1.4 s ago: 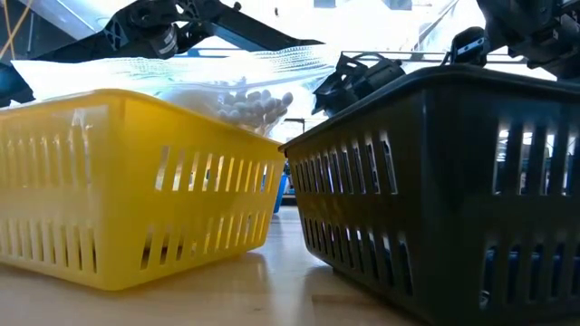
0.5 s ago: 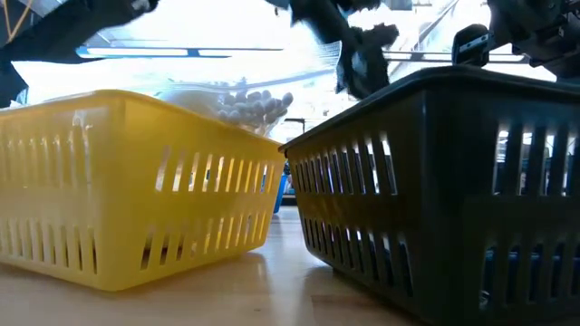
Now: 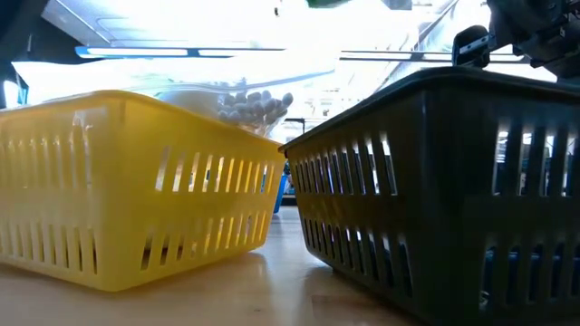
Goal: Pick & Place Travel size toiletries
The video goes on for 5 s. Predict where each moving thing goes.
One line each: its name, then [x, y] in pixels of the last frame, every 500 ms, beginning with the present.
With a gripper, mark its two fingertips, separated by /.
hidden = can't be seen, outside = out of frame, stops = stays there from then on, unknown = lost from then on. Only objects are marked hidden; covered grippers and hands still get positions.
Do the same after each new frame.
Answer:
green toiletry tube: [327, 1] [268, 10] [209, 20] hidden hidden hidden hidden hidden hidden hidden hidden
robot's left gripper: [334, 14]/[339, 6] outside outside [189, 70]/[191, 61] [212, 89]/[214, 82] [222, 148]/[226, 146] [227, 176]/[229, 179] [227, 169]/[231, 173] [223, 81]/[224, 76] [163, 48]/[163, 47] [142, 62]/[142, 62]
robot's right gripper: [492, 18]/[492, 18] [490, 20]/[490, 20] [486, 21]/[486, 21] [484, 26]/[484, 26] [476, 31]/[476, 31] [475, 34]/[475, 34] [476, 35]/[476, 35] [476, 35]/[476, 35] [474, 40]/[474, 40] [469, 44]/[469, 44] [447, 57]/[447, 57]

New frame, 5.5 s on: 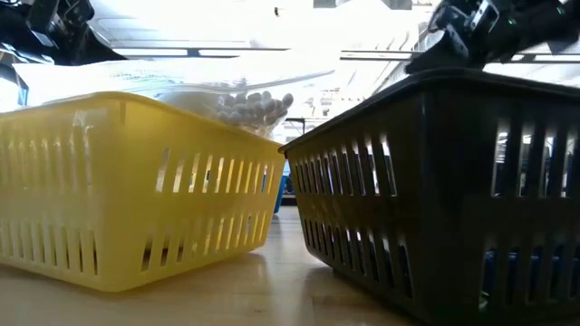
packaged toothbrush: hidden hidden hidden hidden hidden [321, 53] [205, 14] [96, 42] [61, 55] [53, 74] hidden
robot's left gripper: [142, 71]/[142, 71] [142, 71]/[142, 71] [142, 71]/[142, 71] [142, 71]/[142, 71] [142, 71]/[142, 71] [142, 70]/[142, 70] [144, 55]/[144, 55] [142, 39]/[142, 39] stops
robot's right gripper: [405, 88]/[405, 88] [431, 140]/[430, 142] [455, 232]/[446, 226] [453, 267]/[444, 258] [410, 246]/[410, 245] [307, 82]/[306, 83] [209, 14]/[209, 15] [99, 14]/[100, 14] [79, 86]/[79, 86] [71, 107]/[72, 107] [66, 106]/[73, 107]

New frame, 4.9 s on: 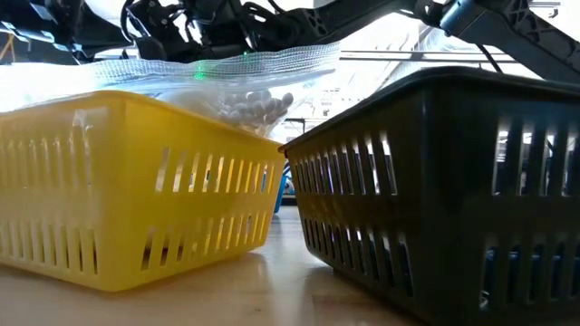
robot's right gripper: [67, 107]/[73, 108] [97, 6]/[101, 16] outside [337, 23]/[337, 23] [375, 100]/[375, 100] [386, 148]/[386, 148] [445, 183]/[435, 181] [467, 226]/[445, 225] [461, 251]/[440, 248] [414, 220]/[404, 221] [324, 93]/[321, 101]

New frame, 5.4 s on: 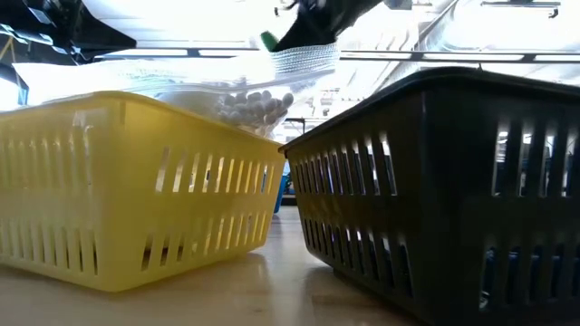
blue container: [258, 191] [258, 191] [258, 191] [252, 191] [245, 191] stops
robot's left gripper: [140, 46]/[140, 46] [140, 46]/[140, 46] [140, 46]/[140, 46] [140, 46]/[140, 46] [140, 46]/[140, 46] [140, 47]/[140, 47] [141, 48]/[141, 48] [143, 50]/[143, 50] [139, 39]/[139, 39] [143, 61]/[143, 61] [144, 77]/[144, 77]
robot's right gripper: [279, 69]/[279, 75] [237, 148]/[240, 145] [238, 188]/[239, 182] [238, 184]/[238, 175] [242, 23]/[234, 37] outside outside [417, 26]/[417, 26] [435, 63]/[435, 63] [429, 84]/[429, 84] [431, 80]/[431, 80]

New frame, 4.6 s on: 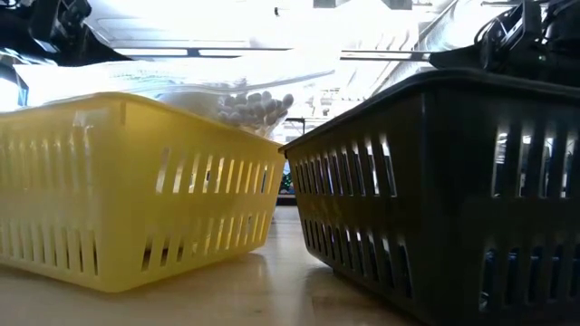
robot's left gripper: [143, 68]/[143, 68] [144, 81]/[144, 81] [141, 85]/[141, 85] [140, 84]/[140, 84] [137, 98]/[137, 98] [135, 96]/[135, 96] [131, 93]/[131, 93] stops
robot's right gripper: [429, 84]/[429, 84] [431, 79]/[431, 79] [431, 78]/[431, 78] [432, 79]/[432, 79] [424, 96]/[424, 96] [425, 97]/[425, 97] [428, 99]/[428, 100] [435, 96]/[435, 96] stops

